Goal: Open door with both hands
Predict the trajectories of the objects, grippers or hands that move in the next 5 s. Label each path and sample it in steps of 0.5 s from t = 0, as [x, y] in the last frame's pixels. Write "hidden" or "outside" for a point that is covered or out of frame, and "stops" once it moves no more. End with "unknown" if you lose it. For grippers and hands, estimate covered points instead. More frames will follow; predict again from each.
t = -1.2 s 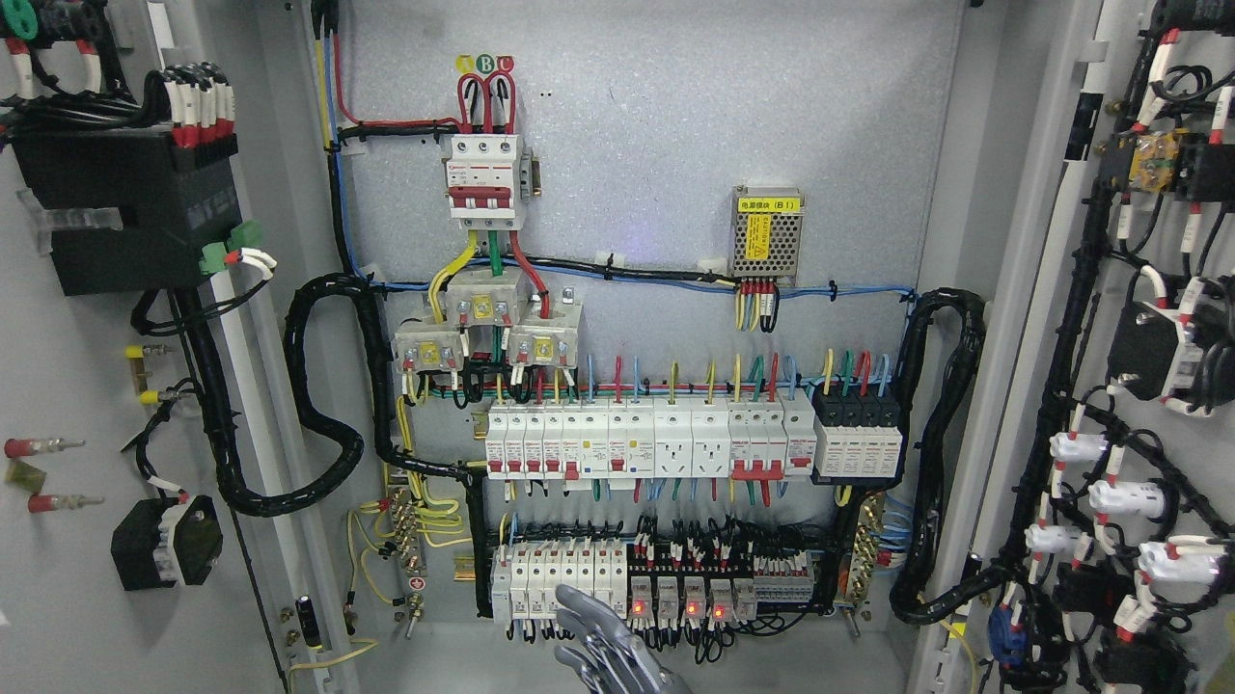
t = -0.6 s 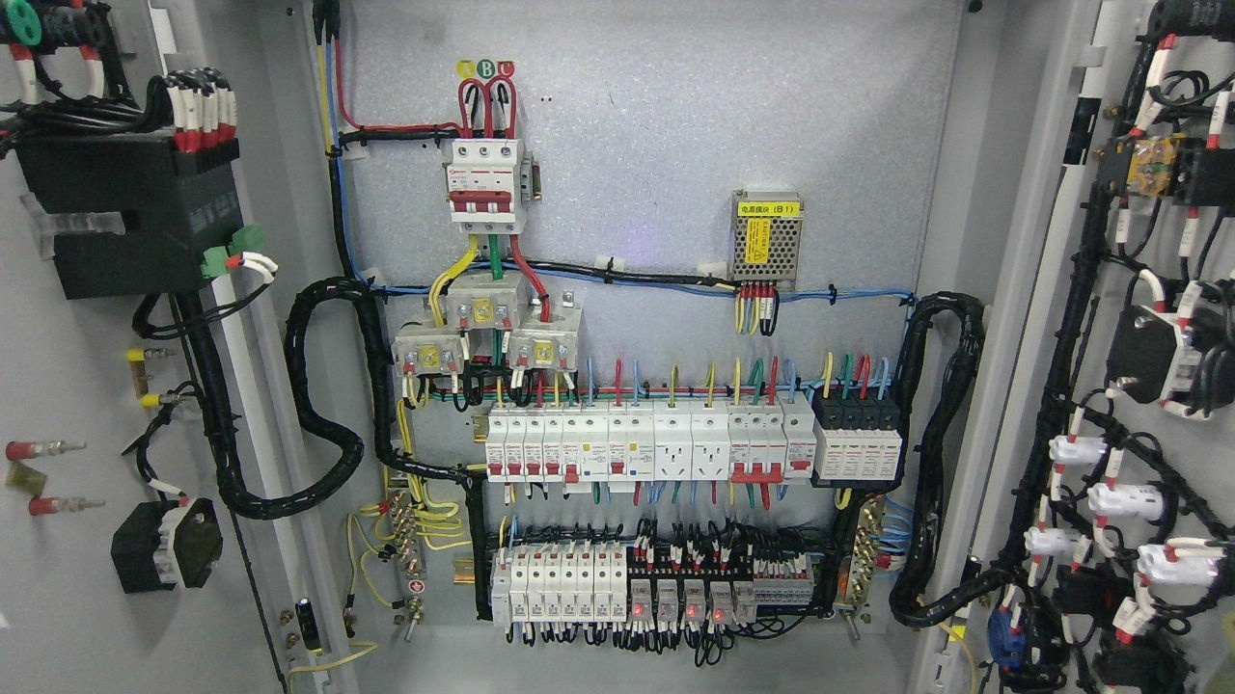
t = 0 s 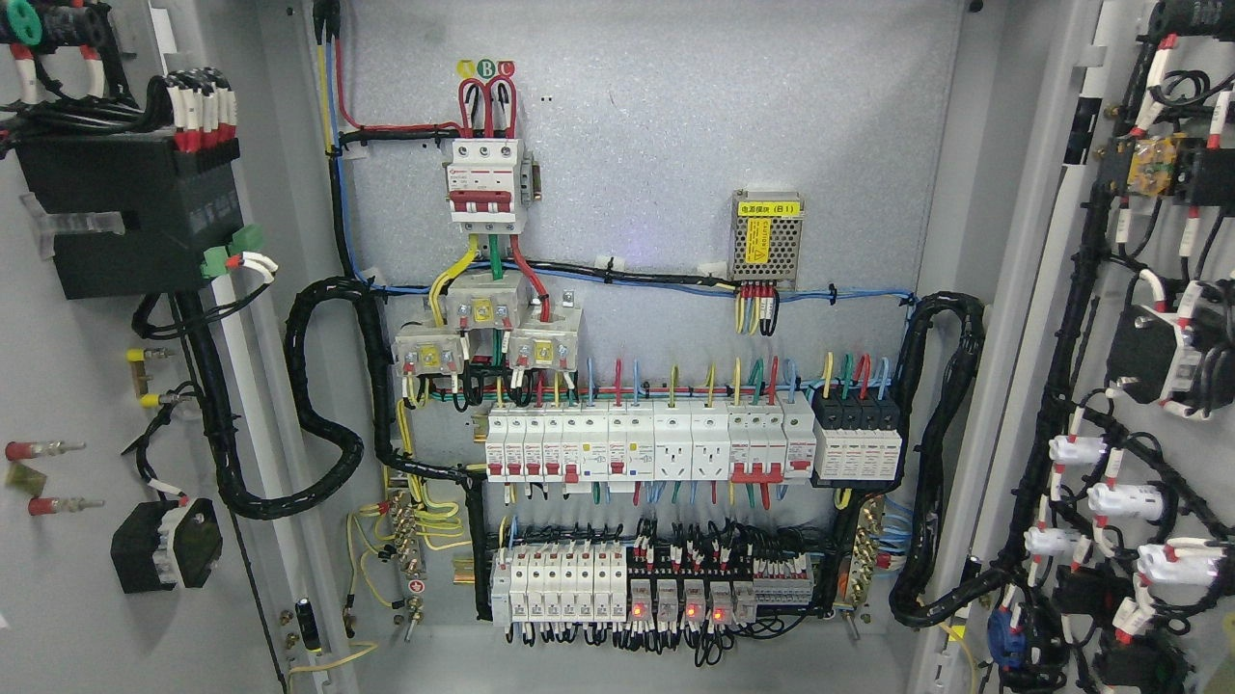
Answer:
grey cabinet door with black meter and green terminals: [120, 362] [120, 362] [120, 362] [120, 362] [114, 368] [105, 377] [98, 386] [93, 392] stops
grey cabinet door with wired switches and indicator lamps: [1131, 374] [1131, 374] [1131, 374] [1133, 376] [1137, 381] [1141, 386] [1144, 391] stops

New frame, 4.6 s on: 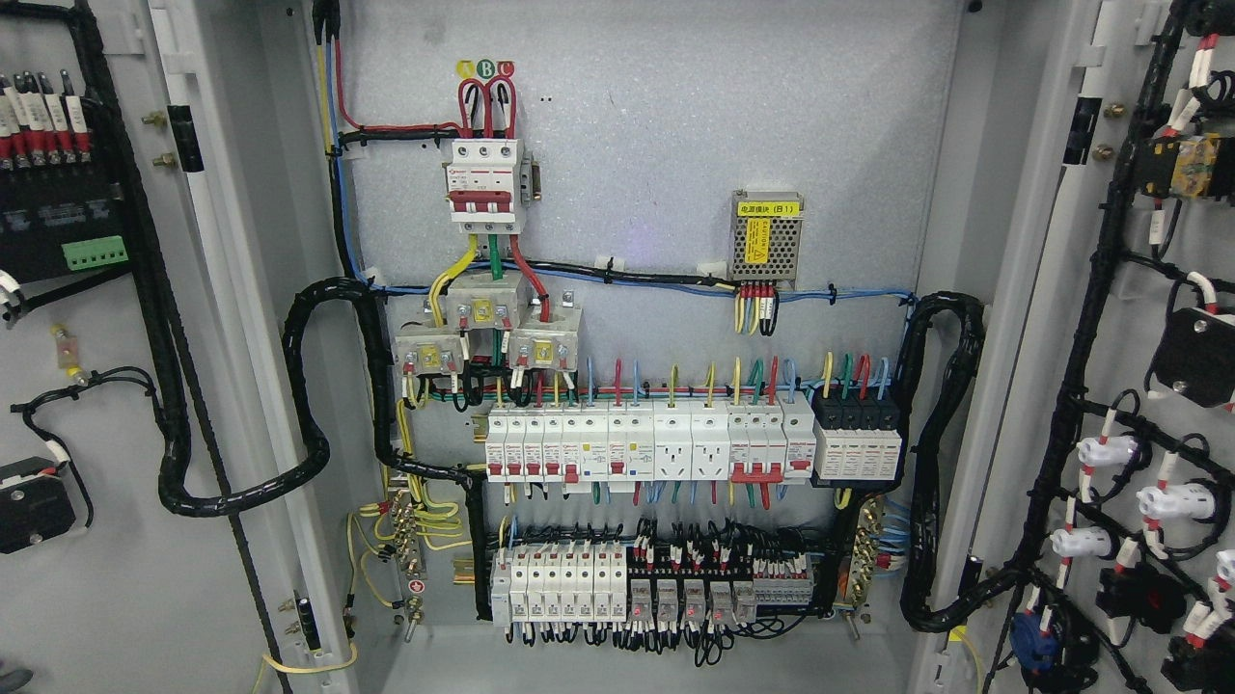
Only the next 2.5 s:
robot's left hand: outside outside [9, 667] outside outside outside

